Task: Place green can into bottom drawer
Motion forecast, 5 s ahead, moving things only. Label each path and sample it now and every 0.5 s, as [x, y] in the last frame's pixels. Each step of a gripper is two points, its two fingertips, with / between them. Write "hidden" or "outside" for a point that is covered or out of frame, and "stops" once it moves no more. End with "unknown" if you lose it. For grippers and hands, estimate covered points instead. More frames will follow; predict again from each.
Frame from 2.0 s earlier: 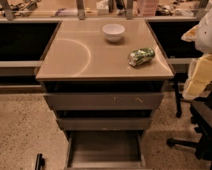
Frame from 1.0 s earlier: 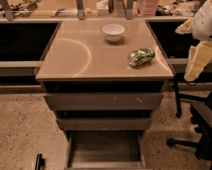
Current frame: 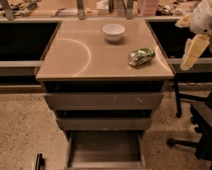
gripper: [176, 25]/[184, 68] [169, 26]/[176, 65] [162, 28]/[169, 64] [156, 31]/[163, 64] [150, 33]/[156, 65] [145, 36]/[151, 67] [141, 39]/[146, 68] [139, 44]/[143, 66] [137, 50]/[140, 63] stops

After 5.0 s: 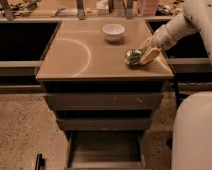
green can: [139, 57] [138, 59] [136, 61] [134, 63] [136, 72] [137, 82] [134, 91] [135, 102] [137, 121] [139, 135] [139, 141]
gripper: [137, 51]/[139, 63] [136, 53]/[138, 65] [134, 55]/[136, 68] [132, 57]/[134, 70] [135, 65]/[136, 79] [137, 74]/[137, 89] [135, 84]/[135, 99] [136, 95]/[135, 110] [138, 115]/[136, 129] [141, 129]/[137, 141] [141, 136]/[137, 147]

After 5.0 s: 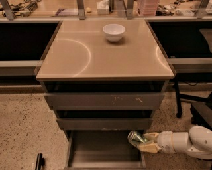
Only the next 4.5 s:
green can: [139, 141] [136, 145] [132, 150] [129, 152] [126, 154] [127, 153] [128, 153] [128, 153] stops
gripper: [141, 136]/[137, 147] [138, 141]/[134, 151] [134, 146]/[131, 154] [131, 148]/[127, 156] [128, 151]/[124, 157] [129, 150]/[124, 155] [130, 149]/[125, 154] [130, 149]/[125, 155] [129, 149]/[124, 158] [129, 148]/[124, 159]

